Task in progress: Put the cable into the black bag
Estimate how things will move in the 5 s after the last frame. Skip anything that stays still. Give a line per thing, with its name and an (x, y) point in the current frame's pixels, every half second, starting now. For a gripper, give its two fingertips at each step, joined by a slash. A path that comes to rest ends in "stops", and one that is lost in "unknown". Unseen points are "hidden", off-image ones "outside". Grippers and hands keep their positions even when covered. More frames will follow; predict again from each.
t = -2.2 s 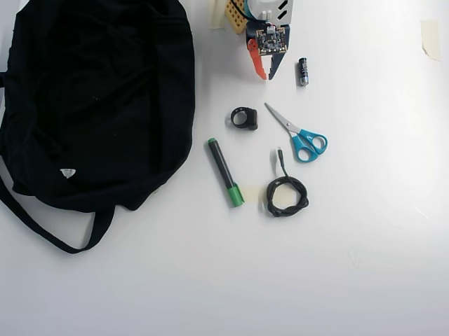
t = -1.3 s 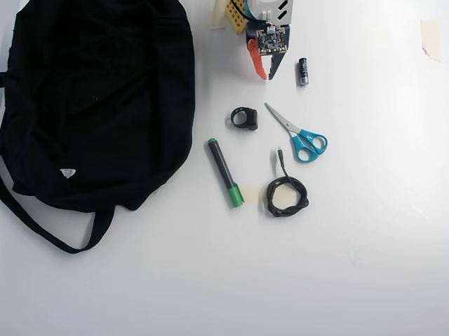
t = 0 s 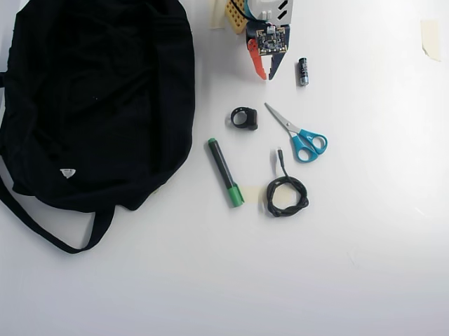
gripper: (270, 79)/(270, 79) (277, 96)/(277, 96) (292, 115)/(292, 115) (302, 150)/(302, 150) (285, 202)/(284, 202) (284, 215)/(284, 215) (286, 160)/(286, 160) (282, 108)/(282, 108) (285, 105)/(285, 105) stops

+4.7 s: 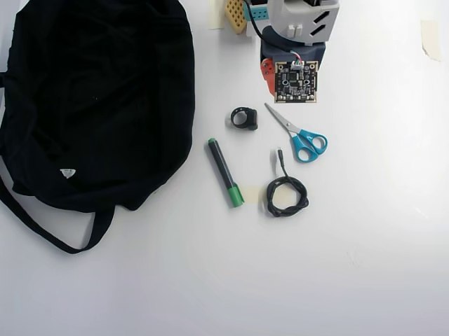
gripper: (285, 105)/(285, 105) (285, 112)/(285, 112) (286, 148)/(286, 148) (281, 174)/(281, 174) (283, 169)/(283, 170) (297, 173)/(296, 173) (300, 184)/(296, 186) (285, 186)/(278, 189) (288, 188)/(273, 195) (291, 187)/(275, 195) (291, 190)/(276, 197)

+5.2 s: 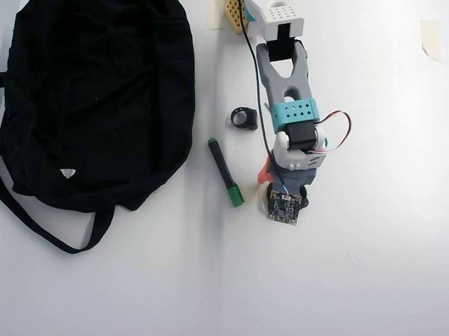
coiled black cable: (286, 192) (296, 197) (304, 192) (302, 192) (299, 194) (284, 193) (272, 170) (245, 139) (203, 112) (155, 83) (96, 54)
gripper: (291, 190)/(275, 197) (289, 190)/(286, 191) (290, 189)/(290, 189) (293, 186)/(293, 187) (295, 181)/(295, 181) (280, 183)/(280, 183) (273, 162)/(273, 162) (250, 117)/(250, 117) (212, 105)/(212, 105) (145, 71)/(145, 71) (95, 43)/(95, 43)

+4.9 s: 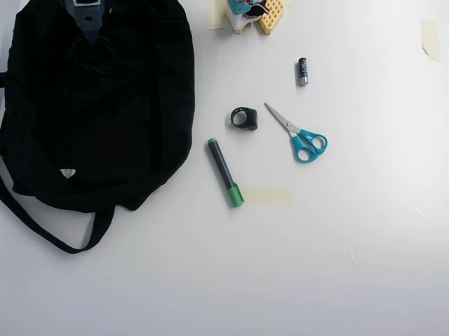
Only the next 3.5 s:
coiled black cable: (93, 52) (106, 62) stops
gripper: (93, 46)/(93, 46) (95, 26)/(84, 15) (244, 101)/(243, 101) (256, 97)/(256, 97) (262, 92)/(262, 92) (260, 79)/(260, 79) stops

